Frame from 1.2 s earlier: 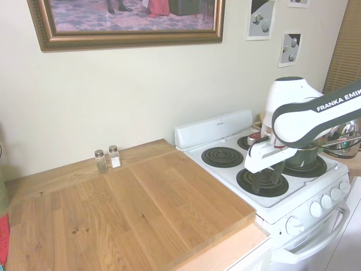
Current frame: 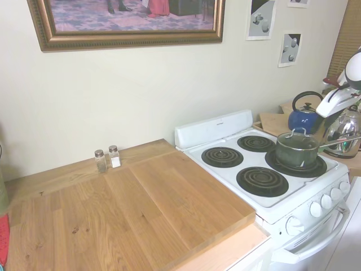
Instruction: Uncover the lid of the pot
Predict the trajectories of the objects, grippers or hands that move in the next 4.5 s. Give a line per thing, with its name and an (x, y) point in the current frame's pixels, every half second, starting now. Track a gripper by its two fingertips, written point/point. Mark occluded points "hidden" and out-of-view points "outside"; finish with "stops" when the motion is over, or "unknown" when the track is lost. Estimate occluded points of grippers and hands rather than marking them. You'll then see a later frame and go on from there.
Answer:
glass pot lid: (298, 141) (298, 141) (298, 141) (298, 141) (299, 140) (300, 139) (273, 143) (243, 149) (211, 160) (192, 170)
robot gripper: (312, 134)/(325, 129) (303, 134)/(312, 130) (295, 134)/(300, 130) (296, 135)/(299, 133) (301, 134)/(303, 133) (305, 134)/(307, 133) (276, 136)/(278, 135) (244, 139)/(245, 137) (209, 151)/(212, 149) (193, 162)/(196, 160)

